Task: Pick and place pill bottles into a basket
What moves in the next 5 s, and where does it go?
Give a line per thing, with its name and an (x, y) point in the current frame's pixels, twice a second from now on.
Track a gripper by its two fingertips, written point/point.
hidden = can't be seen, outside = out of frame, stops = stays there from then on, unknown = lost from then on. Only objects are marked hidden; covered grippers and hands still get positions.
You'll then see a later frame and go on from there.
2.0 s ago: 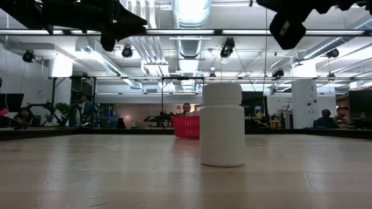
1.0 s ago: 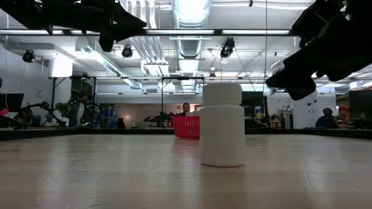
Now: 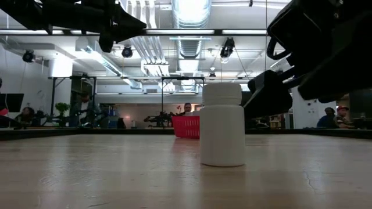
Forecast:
white pill bottle: (223, 125) (223, 125) (223, 125) (223, 125) (223, 125) (223, 125) (222, 124) (220, 117) (213, 86) (203, 42) (202, 19)
robot's left gripper: (144, 29)/(146, 25) (144, 29)/(146, 24) (144, 29)/(145, 24) (144, 29)/(146, 25) (144, 30)/(145, 25) (144, 30)/(145, 25) (144, 30)/(145, 25) (144, 30)/(145, 25) (144, 28)/(146, 24) (165, 11)/(165, 6) outside
robot's right gripper: (296, 95)/(243, 114) (280, 154)/(233, 150) (266, 155)/(221, 153) (239, 143)/(208, 143) (234, 138)/(205, 141) (235, 157)/(206, 154) (228, 153)/(204, 152) (224, 153)/(211, 153) (214, 102)/(202, 107) (197, 51)/(192, 59) (201, 29)/(200, 36)

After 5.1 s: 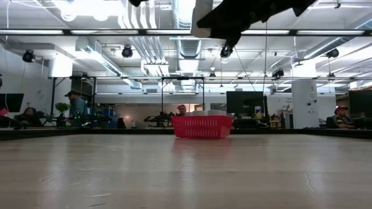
white pill bottle: (202, 14) (196, 9) (189, 4) (189, 4) (189, 3) (189, 2) stops
robot's right gripper: (199, 26)/(198, 33) (188, 15)/(189, 22) (186, 11)/(187, 17) (186, 10)/(187, 17) (186, 9)/(187, 15) (185, 7)/(187, 14) (186, 2)/(187, 9) outside/(186, 0) stops

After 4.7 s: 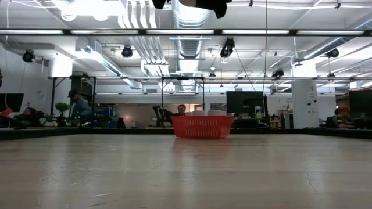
white pill bottle: (188, 0) (188, 0) (188, 0) (188, 0) (188, 0) (186, 2) (181, 10) stops
robot's left gripper: outside outside outside outside outside outside outside (181, 9)/outside (183, 11)/outside (187, 11)/outside (185, 18)/(181, 6)
robot's right gripper: outside/(187, 2) outside/(187, 2) outside/(187, 3) outside/(186, 3) outside/(186, 3) (185, 1)/(186, 8) (177, 19)/(178, 25) stops

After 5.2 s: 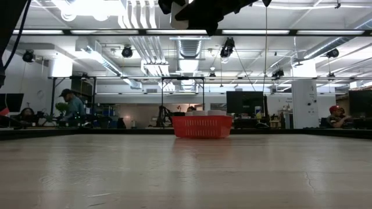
white pill bottle: (180, 11) (180, 12) (180, 12) (178, 13) (178, 15) (179, 16) (187, 22) (191, 48) (194, 61) (196, 67) (192, 75)
robot's left gripper: (185, 14)/(183, 6) (189, 13)/outside (189, 11)/(187, 3) (187, 11)/(185, 4) (185, 13)/(183, 6) (182, 13)/(180, 6) (194, 18)/(193, 12) (198, 43)/(197, 39) (199, 61)/(199, 58) (202, 63)/(203, 60) (199, 71)/(199, 68)
robot's right gripper: (177, 20)/(178, 26) (177, 20)/(178, 27) (177, 19)/(178, 26) (177, 18)/(178, 27) (177, 23)/(180, 33) (194, 36)/(198, 44) (220, 0)/(224, 10) outside/(235, 3) outside/(238, 3) outside outside

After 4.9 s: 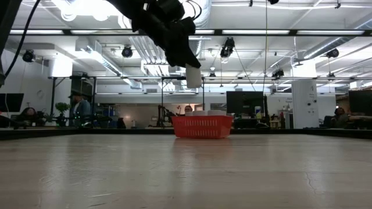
white pill bottle: (193, 74) (190, 80) (189, 82) (188, 84) (186, 87) (184, 91) (183, 95) (183, 100) (186, 108) (185, 113) (185, 117)
robot's left gripper: (199, 68)/(199, 65) (196, 75)/(196, 73) (195, 71)/(196, 68) (194, 74)/(194, 72) (193, 78)/(193, 76) (190, 86)/(189, 84) (190, 88)/(188, 87) (189, 94)/(188, 93) (193, 99)/(192, 99) (191, 102)/(190, 101) (192, 109)/(191, 109)
robot's right gripper: outside outside/(243, 13) (269, 13)/(263, 32) (278, 31)/(270, 46) (287, 31)/(274, 48) (295, 27)/(278, 45) (296, 31)/(279, 49) stops

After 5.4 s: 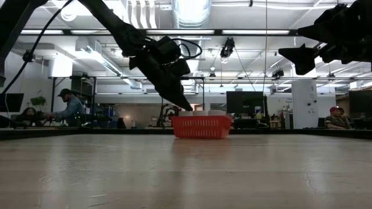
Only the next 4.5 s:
robot's left gripper: (192, 109)/(191, 109) (196, 92)/(196, 89) (193, 38)/(193, 37) (161, 19)/(161, 19) (134, 27)/(134, 27) (128, 37)/(128, 37) (119, 38)/(119, 38) (110, 47)/(110, 47) (100, 55)/(100, 55) (93, 52)/(93, 52)
robot's right gripper: (296, 33)/(279, 51) (296, 34)/(279, 51) (296, 36)/(278, 52) (296, 36)/(278, 52) (296, 37)/(278, 53) (295, 39)/(278, 55) (295, 39)/(278, 55) (295, 39)/(278, 55) (296, 49)/(279, 63) (296, 54)/(279, 66)

